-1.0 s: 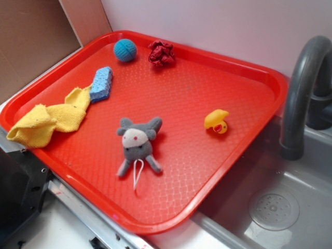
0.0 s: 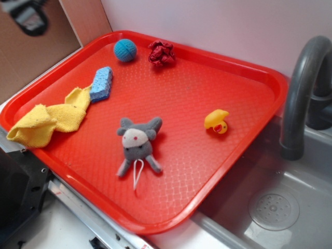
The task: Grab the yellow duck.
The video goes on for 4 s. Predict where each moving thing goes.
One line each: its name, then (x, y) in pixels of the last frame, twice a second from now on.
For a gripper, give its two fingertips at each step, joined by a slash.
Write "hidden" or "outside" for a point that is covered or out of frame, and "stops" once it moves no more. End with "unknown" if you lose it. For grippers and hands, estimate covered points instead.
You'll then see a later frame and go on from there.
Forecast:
yellow rubber duck: (217, 121) (217, 121) (217, 121) (217, 121) (217, 121) (217, 121) (217, 121) hidden (78, 17)
robot's right gripper: (38, 7)/(49, 33) (118, 20)/(107, 58) (170, 56)/(156, 91) (207, 78)/(190, 110) (225, 100)/(205, 128) (231, 121)/(210, 149) (225, 127)/(212, 147) (180, 71)/(177, 90) (94, 23)/(104, 37)

